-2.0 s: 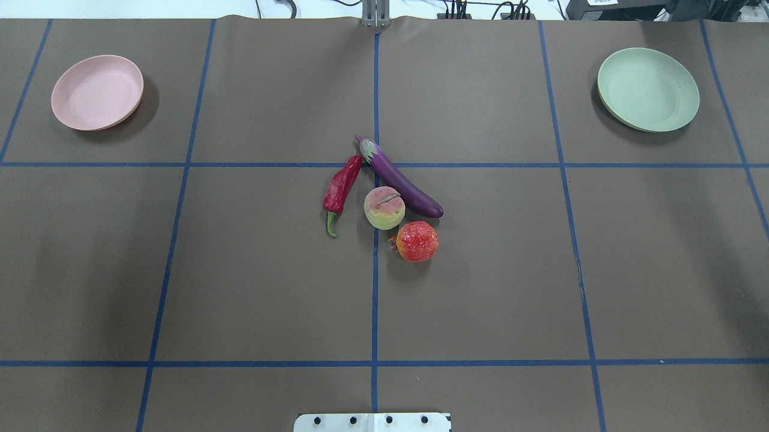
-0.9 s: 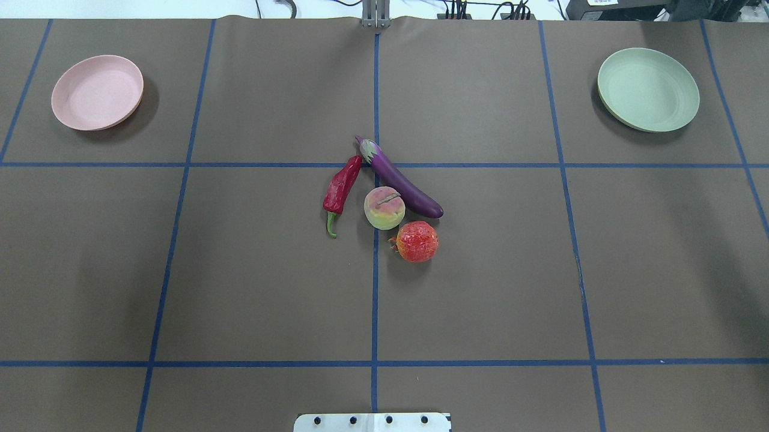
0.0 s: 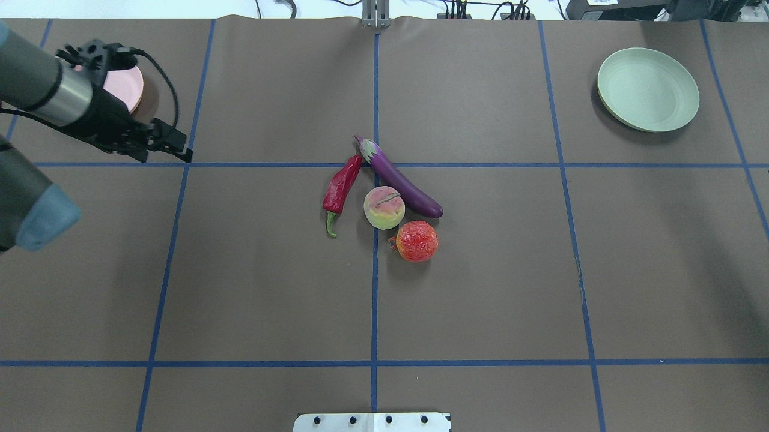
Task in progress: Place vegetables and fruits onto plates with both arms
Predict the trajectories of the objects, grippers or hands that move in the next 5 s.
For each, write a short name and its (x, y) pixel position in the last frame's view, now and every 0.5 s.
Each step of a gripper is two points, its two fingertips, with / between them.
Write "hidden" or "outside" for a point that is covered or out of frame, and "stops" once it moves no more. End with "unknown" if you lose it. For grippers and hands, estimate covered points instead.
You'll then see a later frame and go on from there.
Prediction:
red chili pepper: (341, 192) (341, 192) (341, 192) (341, 192) (341, 192) (342, 192) (341, 190) (296, 142) (196, 107) (113, 90) (81, 93)
robot's left gripper: (145, 157)/(186, 158) (231, 170)/(272, 175) (263, 170)/(303, 179) (300, 177)/(337, 190) (321, 189)/(356, 202) (322, 191)/(354, 204) (332, 191)/(347, 197) (288, 146)/(303, 150) (188, 114)/(204, 115) (101, 95)/(118, 95) (73, 95)/(93, 93)
robot's right gripper: outside outside (767, 181)/outside (765, 182)/outside (764, 183)/outside (763, 185)/outside (761, 185)/outside (745, 170)/outside (669, 153)/(707, 150) (574, 162)/(619, 165) (481, 201)/(531, 205)

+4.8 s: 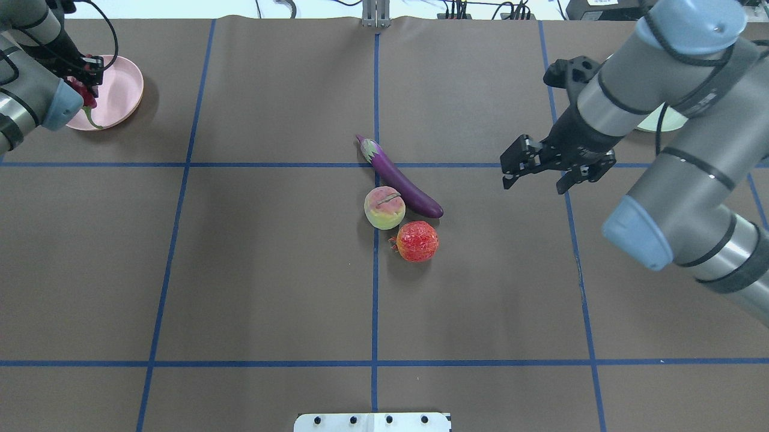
red pomegranate: (416, 242) (416, 242) (416, 242) (416, 242) (416, 240) (417, 236) (418, 232) (479, 185) (570, 117) (633, 82) (658, 90)
robot's left gripper: (79, 96)/(96, 95) (57, 82)/(98, 79) (57, 76)/(102, 72) (57, 75)/(102, 71) (57, 76)/(102, 72) (58, 76)/(103, 71) (79, 63)/(124, 56) (172, 86)/(212, 69) (282, 130)/(317, 104) (322, 155)/(354, 129) (333, 159)/(364, 133)
robot's right gripper: (508, 186)/(557, 190) (429, 228)/(476, 236) (405, 247)/(449, 257) (400, 242)/(443, 252) (394, 238)/(437, 248) (393, 236)/(434, 245) (397, 234)/(434, 243) (444, 176)/(480, 191) (548, 95)/(583, 112) (630, 73)/(668, 85) (663, 82)/(700, 94)

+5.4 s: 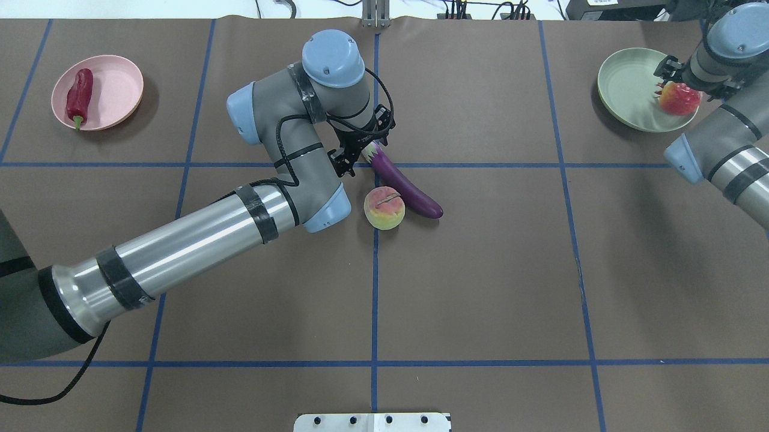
purple eggplant: (400, 179) (400, 179) (404, 167) (407, 142) (379, 110) (271, 73) (153, 59) (85, 65) (102, 70) (113, 73) (112, 73)
robot's left gripper: (351, 171)/(381, 144) (371, 179)/(399, 153) (383, 171)/(403, 152) (386, 133)/(397, 122) (365, 100)/(376, 88) (256, 53)/(268, 45) (124, 34)/(138, 29) (65, 41)/(80, 38) (81, 52)/(101, 48) (74, 53)/(117, 46) (89, 37)/(133, 26)
robot's right gripper: (668, 82)/(710, 96) (666, 82)/(708, 96) (654, 78)/(696, 92) (633, 74)/(674, 89) (609, 74)/(649, 90) (530, 102)/(566, 125) (457, 144)/(492, 172) (437, 168)/(474, 195) (438, 174)/(475, 201) (437, 175)/(474, 202) (411, 202)/(446, 231)

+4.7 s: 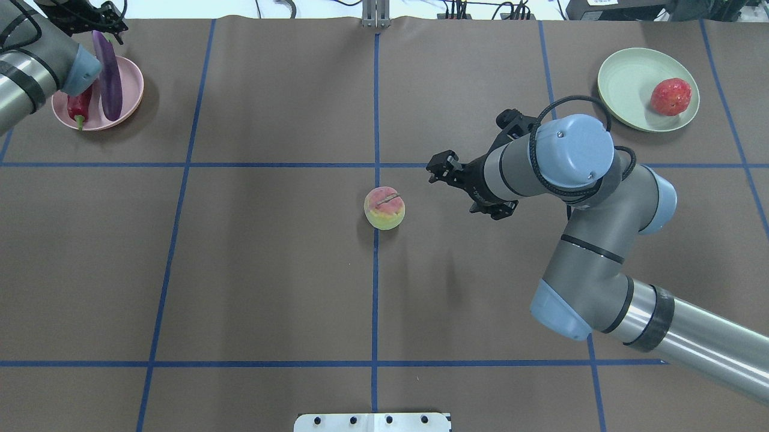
yellow-pink peach: (384, 208) (384, 208) (384, 208) (384, 208) (384, 208) (382, 204) (448, 160) (534, 106) (594, 78) (630, 72) (636, 69)
robot's left gripper: (76, 50)/(120, 41) (94, 34)/(137, 22) (97, 32)/(141, 20) (99, 31)/(142, 19) (99, 31)/(142, 18) (100, 29)/(144, 16) (102, 25)/(146, 12) (115, 33)/(158, 18) (130, 43)/(172, 27) (136, 51)/(178, 35) (138, 49)/(180, 33)
robot's right gripper: (433, 180)/(470, 207) (399, 210)/(433, 241) (383, 199)/(407, 236) (388, 192)/(407, 231) (382, 192)/(401, 230) (378, 193)/(393, 223) (419, 152)/(437, 180) (517, 94)/(539, 117) (603, 61)/(628, 79) (623, 61)/(648, 78) (622, 51)/(657, 74)

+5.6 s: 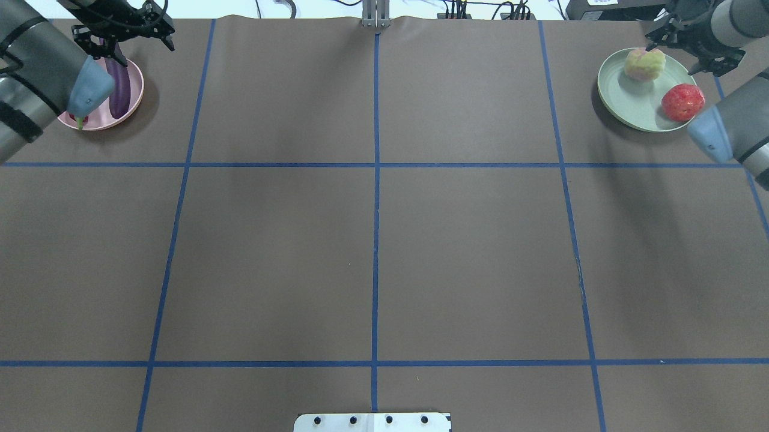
robot's left gripper: (127, 63)/(170, 50) (89, 76)/(134, 70) (12, 96)/(59, 101) outside/(1, 149) outside outside outside outside outside outside outside
robot's right gripper: (653, 49)/(692, 70) (719, 73)/(763, 84) outside outside outside outside outside outside outside outside outside

